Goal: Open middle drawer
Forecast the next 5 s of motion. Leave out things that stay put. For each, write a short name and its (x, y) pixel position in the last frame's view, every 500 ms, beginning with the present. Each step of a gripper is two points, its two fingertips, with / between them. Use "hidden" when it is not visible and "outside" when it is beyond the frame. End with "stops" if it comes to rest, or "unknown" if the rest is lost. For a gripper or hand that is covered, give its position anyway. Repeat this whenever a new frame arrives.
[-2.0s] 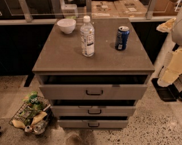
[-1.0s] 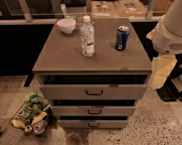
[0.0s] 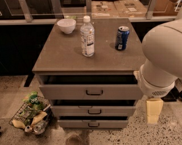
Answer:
robot gripper: (135, 72)/(152, 123) (133, 73)/(148, 123) (128, 83)/(136, 130) (120, 94)/(124, 138) (108, 100)/(113, 142) (107, 99)/(112, 141) (103, 103)/(108, 143) (101, 111)/(108, 144) (100, 114)/(106, 144) stops

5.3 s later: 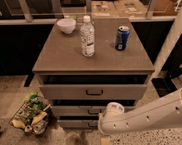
robot gripper: (100, 114)/(105, 144) (99, 113)/(104, 144) (97, 111)/(103, 143) (96, 110)/(101, 142) (94, 110)/(100, 142) (93, 110)/(100, 142) (94, 110)/(99, 142) (94, 110)/(99, 141) (94, 110)/(99, 141) (94, 111)/(99, 140) (94, 112)/(97, 135)

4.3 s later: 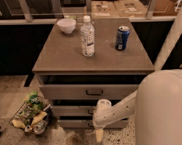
grey drawer with black handle: (93, 108) (93, 108) (93, 110) (93, 112) (93, 112) (93, 113) (93, 114) (93, 115) stops
robot gripper: (94, 111)/(99, 141) (94, 112)/(98, 136) (94, 114)/(97, 131) (94, 117)/(96, 124) (95, 118)/(96, 122) (95, 119)/(96, 123) (96, 121)/(97, 125) (95, 123)/(97, 126) (95, 124)/(96, 128) (95, 125)/(96, 128) (102, 132)/(103, 136)

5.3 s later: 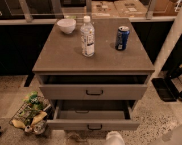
robot gripper: (109, 139)/(111, 143) (111, 143)/(112, 144) (111, 140)/(112, 144) (114, 128)/(115, 131) (119, 118)/(119, 122) (121, 115)/(122, 119) (121, 114)/(122, 118) (118, 113)/(118, 117) (115, 114)/(116, 118) (116, 117)/(117, 121) (119, 122)/(119, 125)

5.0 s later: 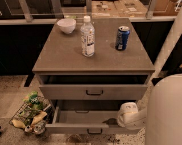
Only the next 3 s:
grey drawer with black handle: (93, 118) (93, 121) (93, 125) (93, 126) (93, 129) stops
robot gripper: (119, 122)/(119, 125) (120, 127)/(121, 131) (122, 134)/(123, 137) (121, 138)/(123, 141) (121, 141)/(122, 144) stops

